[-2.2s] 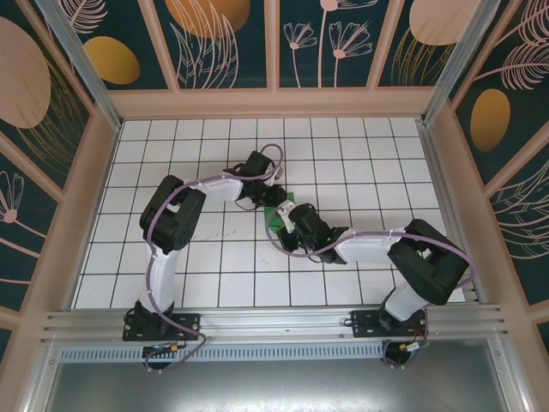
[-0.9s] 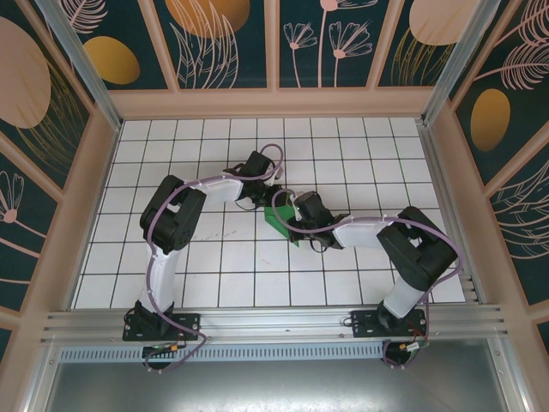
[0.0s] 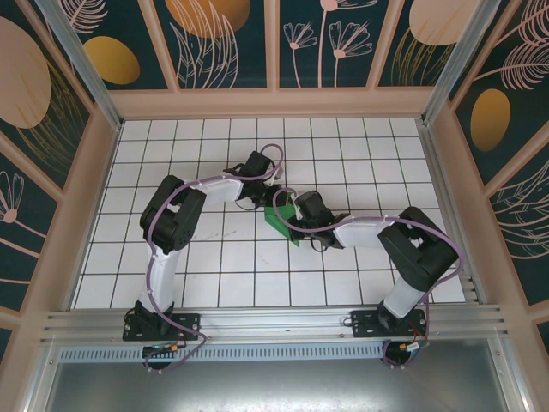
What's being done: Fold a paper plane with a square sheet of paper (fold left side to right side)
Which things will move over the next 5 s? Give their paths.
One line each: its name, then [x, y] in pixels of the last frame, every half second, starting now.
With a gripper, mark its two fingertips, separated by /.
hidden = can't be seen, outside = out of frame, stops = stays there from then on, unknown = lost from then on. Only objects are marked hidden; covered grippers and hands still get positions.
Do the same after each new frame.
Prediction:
robot's left gripper: [281, 203]/[284, 202] [281, 202]/[285, 202] [281, 202]/[285, 202] [272, 193]/[278, 192] [275, 211]/[278, 211] [276, 223]/[279, 222] stops
robot's right gripper: [292, 223]/[292, 223] [292, 222]/[293, 222] [292, 224]/[292, 223] [291, 224]/[292, 223] [290, 223]/[291, 223] [290, 223]/[291, 223] [290, 222]/[291, 222] [289, 212]/[294, 210] [283, 236]/[284, 236] stops

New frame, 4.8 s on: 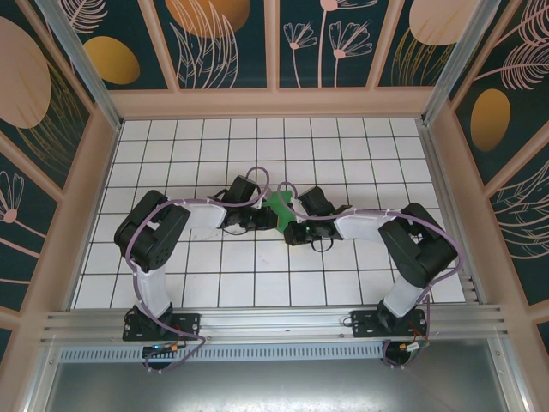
robot's left gripper: [274, 224]/[277, 224] [274, 224]/[277, 224] [274, 224]/[277, 224] [274, 224]/[277, 224] [274, 224]/[277, 224] [273, 223]/[277, 223] [285, 225]/[288, 225] [285, 230]/[288, 230] [283, 231]/[285, 231] [275, 222]/[276, 222] [267, 217]/[269, 217]
robot's right gripper: [286, 238]/[288, 238] [287, 239]/[288, 239] [290, 241]/[290, 241] [299, 247]/[299, 247] [291, 236]/[292, 236] stops

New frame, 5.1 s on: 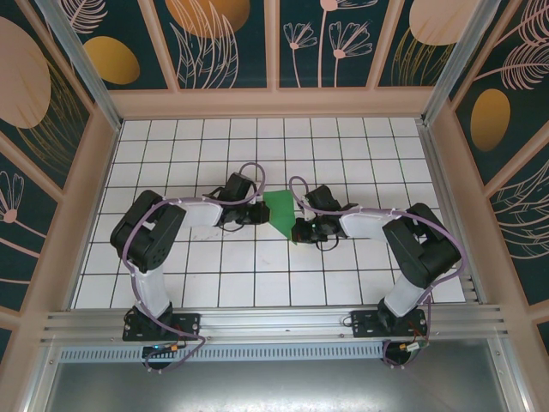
robot's left gripper: [265, 216]/[267, 216] [259, 201]/[261, 201] [278, 220]/[281, 220] [277, 220]/[280, 220] [277, 220]/[279, 220] [277, 220]/[279, 220] [277, 220]/[279, 220] [276, 219]/[279, 220] [268, 200]/[281, 199] [254, 216]/[268, 213] [260, 217]/[272, 213]
robot's right gripper: [294, 238]/[295, 238] [294, 238]/[295, 238] [294, 238]/[295, 238] [298, 240]/[298, 240] [290, 234]/[290, 234] [294, 240]/[295, 240] [298, 243]/[299, 243] [305, 247]/[305, 247] [299, 218]/[311, 219] [291, 220]/[296, 219] [295, 217]/[296, 217]

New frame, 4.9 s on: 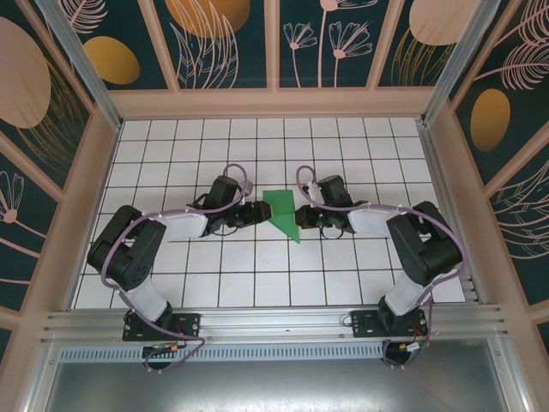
robot's left gripper: [258, 217]/[271, 213] [270, 218]/[279, 215] [273, 216]/[279, 213] [275, 212]/[281, 210] [276, 211]/[281, 208] [275, 210]/[282, 206] [262, 200]/[273, 194] [259, 204]/[267, 200] [271, 215]/[279, 212] stops
robot's right gripper: [295, 218]/[296, 218] [295, 217]/[296, 217] [301, 206]/[312, 204] [287, 235]/[299, 230] [287, 232]/[298, 229] [290, 231]/[294, 230] [290, 233]/[291, 232] [287, 232]/[288, 231] stops

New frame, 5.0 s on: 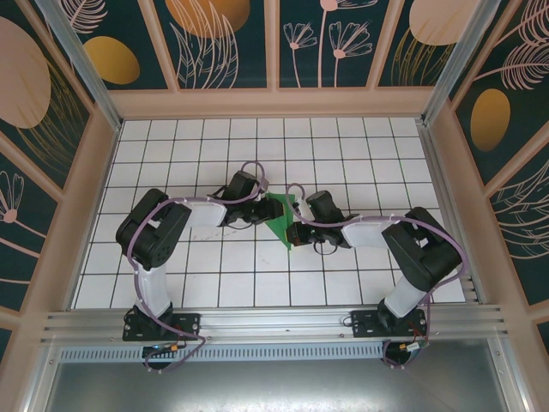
robot's right gripper: [287, 235]/[287, 235] [285, 235]/[289, 235] [286, 224]/[295, 223] [280, 230]/[288, 229] [282, 229]/[284, 229] [284, 228]/[284, 228] [283, 228]/[286, 227] [281, 224]/[287, 223] [280, 225]/[283, 225] [281, 225]/[284, 224] [293, 212]/[299, 212]

